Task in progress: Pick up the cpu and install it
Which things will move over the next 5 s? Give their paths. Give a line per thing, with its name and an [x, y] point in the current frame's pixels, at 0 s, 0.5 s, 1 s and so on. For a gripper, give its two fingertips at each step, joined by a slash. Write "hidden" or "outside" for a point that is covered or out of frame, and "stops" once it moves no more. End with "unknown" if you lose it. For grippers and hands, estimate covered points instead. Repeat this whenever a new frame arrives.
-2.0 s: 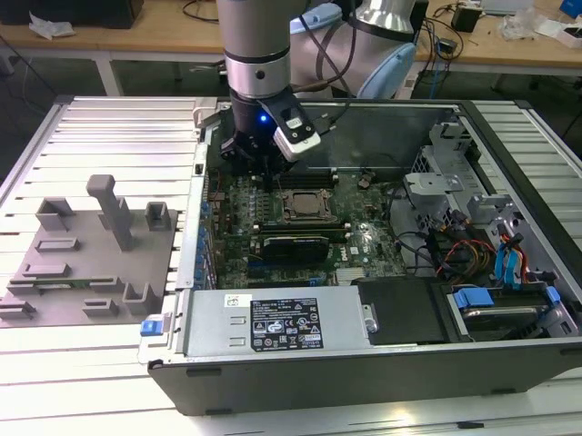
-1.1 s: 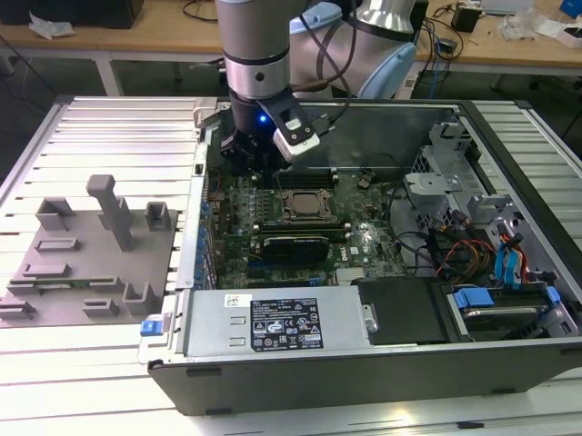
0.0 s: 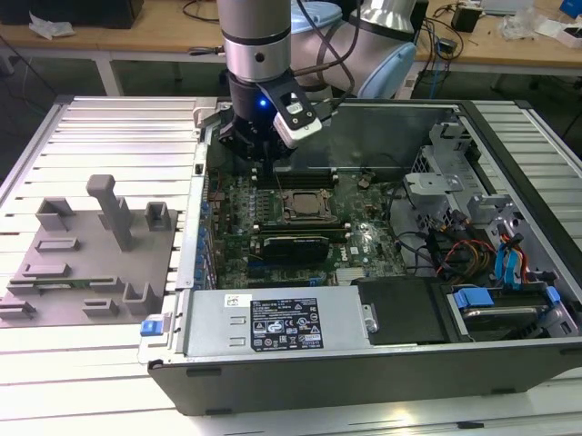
thin metal CPU socket lever: [278, 181] [278, 181] [278, 181] [278, 181] [278, 181] [278, 181] [279, 180] [286, 180] [299, 181] stops
gripper: [268, 177]/[268, 177] [265, 174]/[264, 174] [263, 169]/[263, 169] [263, 167]/[262, 167] [263, 167]/[262, 167] [263, 163]/[262, 163] [267, 167]/[267, 167] [278, 168]/[278, 168] [291, 169]/[291, 169] stops

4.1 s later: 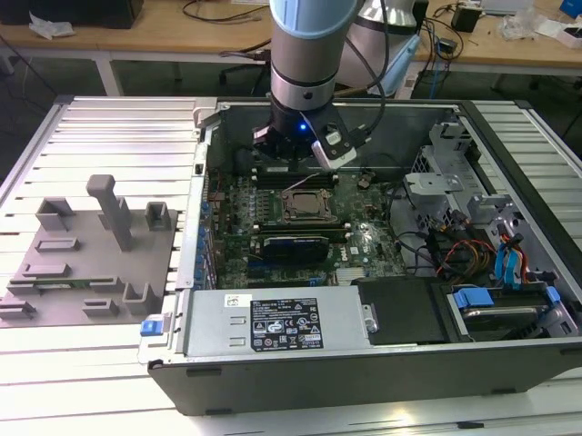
gripper: [292, 169]/[292, 169] [292, 169]/[292, 169] [293, 171]/[293, 171] [294, 173]/[294, 173] [296, 177]/[296, 177] [297, 181]/[297, 181] [297, 183]/[297, 183] [298, 186]/[298, 186] [299, 188]/[298, 188] [298, 187]/[298, 186] [298, 184]/[298, 184]

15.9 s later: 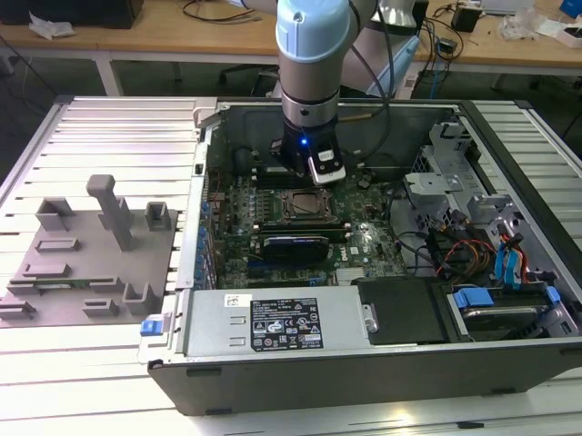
gripper: [308, 185]/[307, 185] [308, 186]/[307, 186] [308, 187]/[307, 187] [308, 187]/[308, 187] [312, 187]/[312, 187] [315, 187]/[315, 187] [316, 185]/[315, 184] [317, 190]/[317, 190] [318, 197]/[318, 197] stops

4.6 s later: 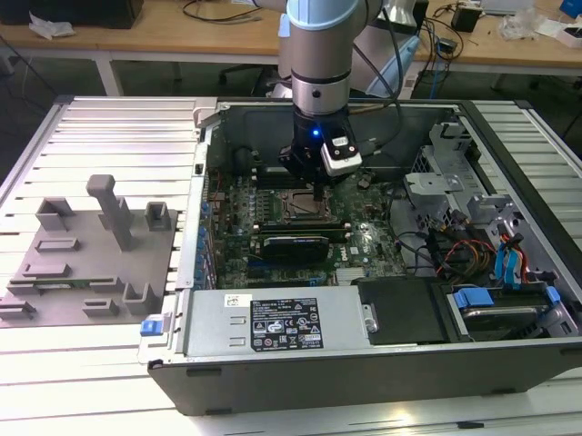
gripper: [318, 200]/[318, 200] [319, 199]/[318, 199] [318, 199]/[317, 199] [310, 201]/[310, 201] [307, 202]/[307, 202] [305, 202]/[305, 202] [305, 200]/[305, 200] [307, 198]/[306, 198] [308, 193]/[308, 193] stops

